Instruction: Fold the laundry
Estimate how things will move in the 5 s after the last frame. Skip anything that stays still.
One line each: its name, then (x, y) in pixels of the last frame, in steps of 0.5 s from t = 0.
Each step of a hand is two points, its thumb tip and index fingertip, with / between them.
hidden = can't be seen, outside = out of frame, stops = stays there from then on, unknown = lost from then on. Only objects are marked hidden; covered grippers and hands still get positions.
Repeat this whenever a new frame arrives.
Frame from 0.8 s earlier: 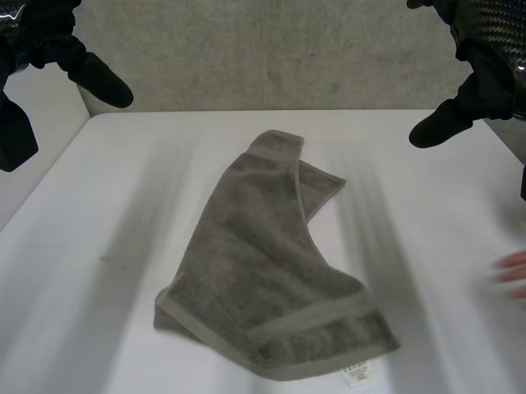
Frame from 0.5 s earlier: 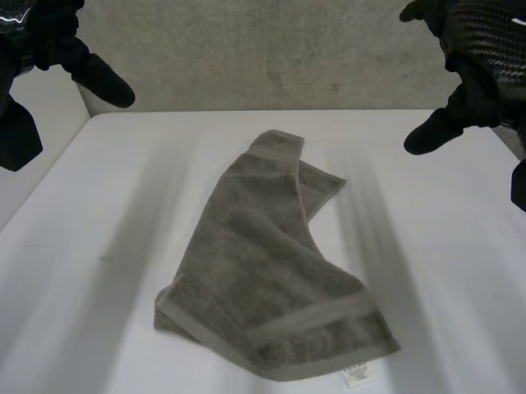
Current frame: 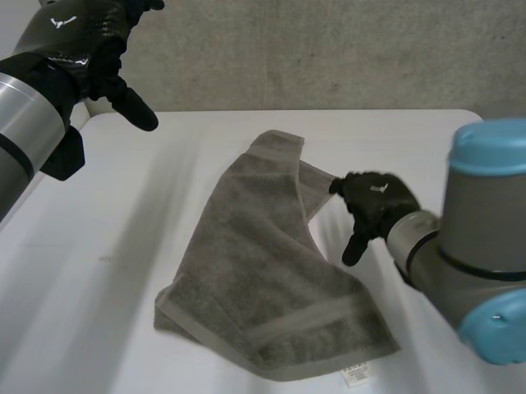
gray towel: (268, 268) (266, 270) (264, 273) (262, 252) (259, 163) (267, 183) (276, 203) (274, 192) (256, 135) (237, 77) (242, 127)
left robot hand: (152, 126)/(160, 5) (199, 158)/(209, 72) (246, 189)/(257, 139) (265, 189)/(276, 168) (191, 99)/(197, 80) (191, 169)/(204, 134) (190, 239)/(212, 187) (178, 247)/(201, 191) (150, 162)/(164, 122) (122, 77)/(127, 52) (125, 154)/(137, 108)
right robot hand: (348, 261)/(331, 190) (326, 231)/(312, 180) (305, 202)/(292, 169) (293, 163)/(281, 144) (315, 99)/(301, 79) (327, 95)/(312, 73) (339, 90)/(324, 66) (348, 79)/(334, 54) (352, 56)/(341, 34) (357, 34)/(348, 13) (368, 131)/(346, 90)

